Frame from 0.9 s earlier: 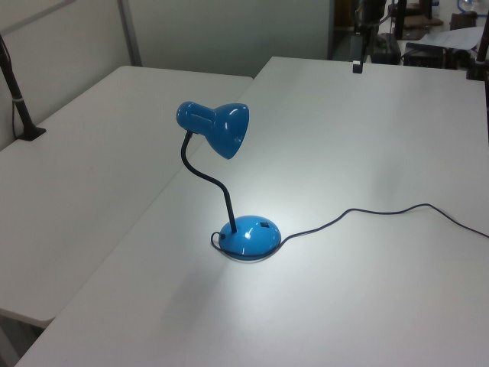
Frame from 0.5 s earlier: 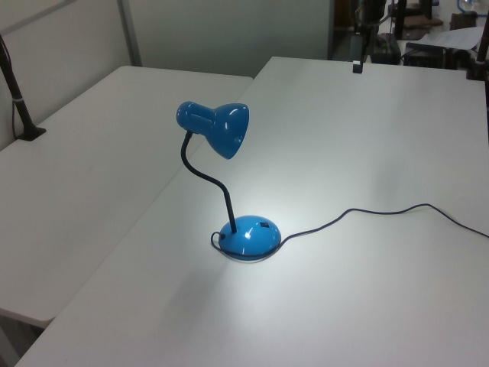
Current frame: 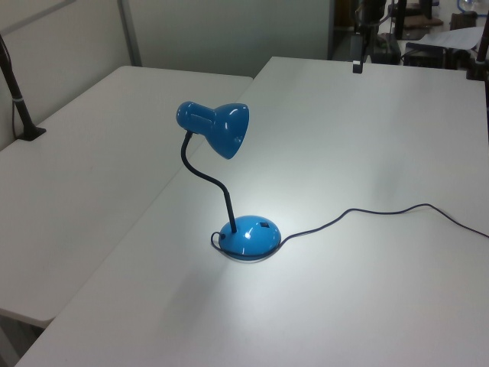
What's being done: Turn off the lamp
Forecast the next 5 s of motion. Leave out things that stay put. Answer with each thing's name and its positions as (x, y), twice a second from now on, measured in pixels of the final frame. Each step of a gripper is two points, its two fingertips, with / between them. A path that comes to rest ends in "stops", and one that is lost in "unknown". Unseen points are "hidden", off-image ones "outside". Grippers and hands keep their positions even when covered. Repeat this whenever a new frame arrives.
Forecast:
gripper: (368, 56)/(357, 73) (367, 59)/(358, 74) (362, 71)/(361, 73) (359, 77)/(359, 77) (338, 117)/(338, 118) (305, 169)/(305, 170) (289, 198)/(289, 198) (278, 213)/(278, 213) (271, 218)/(271, 218) (270, 221)/(270, 221) (270, 225)/(270, 225)

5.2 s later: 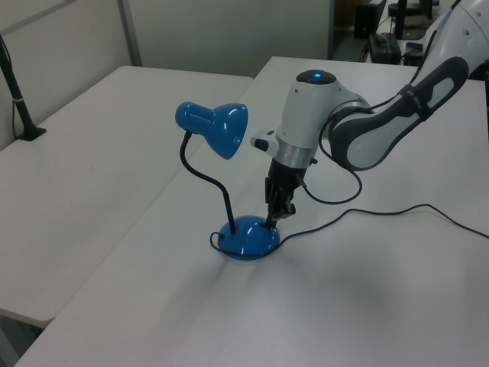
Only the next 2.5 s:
gripper: (270, 226)/(270, 226) (270, 226)/(270, 226) (311, 188)/(311, 188) (353, 110)/(353, 110) (367, 78)/(367, 79) (369, 65)/(361, 78)

